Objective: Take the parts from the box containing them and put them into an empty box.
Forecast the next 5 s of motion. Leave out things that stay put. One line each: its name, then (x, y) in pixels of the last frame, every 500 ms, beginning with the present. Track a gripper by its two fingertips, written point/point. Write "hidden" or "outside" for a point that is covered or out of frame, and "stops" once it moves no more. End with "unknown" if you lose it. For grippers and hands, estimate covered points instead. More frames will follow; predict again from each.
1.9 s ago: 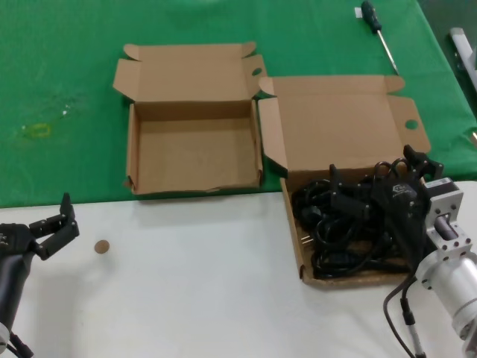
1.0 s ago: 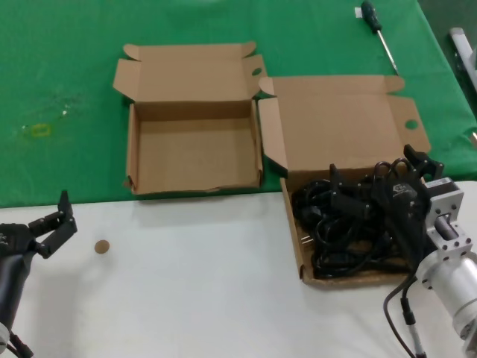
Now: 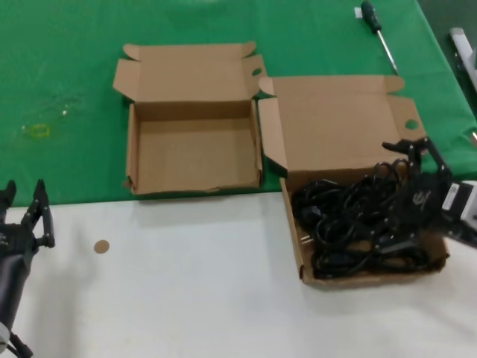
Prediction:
coiled black power cord: (356, 207) (356, 207) (356, 207) (356, 207) (357, 205) (356, 200) (354, 184) (326, 160) (262, 136) (215, 133) (206, 134)
robot's left gripper: (11, 188)/(45, 186) (23, 186)/(34, 185) stops
robot's right gripper: (354, 219)/(387, 148) (388, 231)/(379, 155) (379, 226)/(358, 162) (372, 232)/(351, 180) (365, 229)/(351, 196) (366, 216)/(361, 204) (367, 204)/(363, 195) (332, 162)/(331, 151) (261, 146)/(260, 135) (220, 141)/(219, 130) (210, 142)/(209, 132)

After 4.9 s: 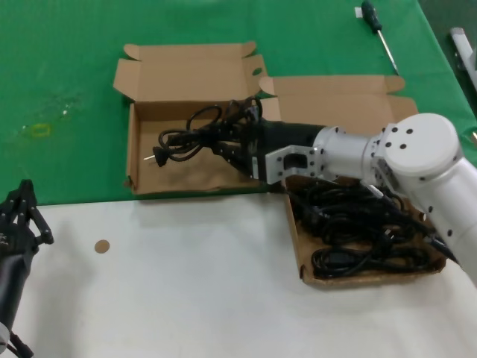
coiled black power cord: (206, 133) (209, 139) (204, 145) (200, 149) stops
robot's left gripper: (26, 185)/(32, 185) (26, 185)/(32, 185) (26, 185)/(32, 185) (26, 185)/(32, 185) (25, 185)/(32, 185) (21, 186)/(36, 185) (8, 189)/(47, 186) outside/(62, 191) outside/(66, 194) stops
robot's right gripper: (210, 142)/(209, 132) (215, 145)/(213, 132) (215, 148)/(211, 120) (227, 156)/(221, 103) (237, 162)/(231, 91) (235, 163)/(246, 87) (242, 160)/(274, 89) (261, 158)/(312, 99) (292, 160)/(356, 119) (331, 168)/(402, 146) (337, 169)/(408, 150)

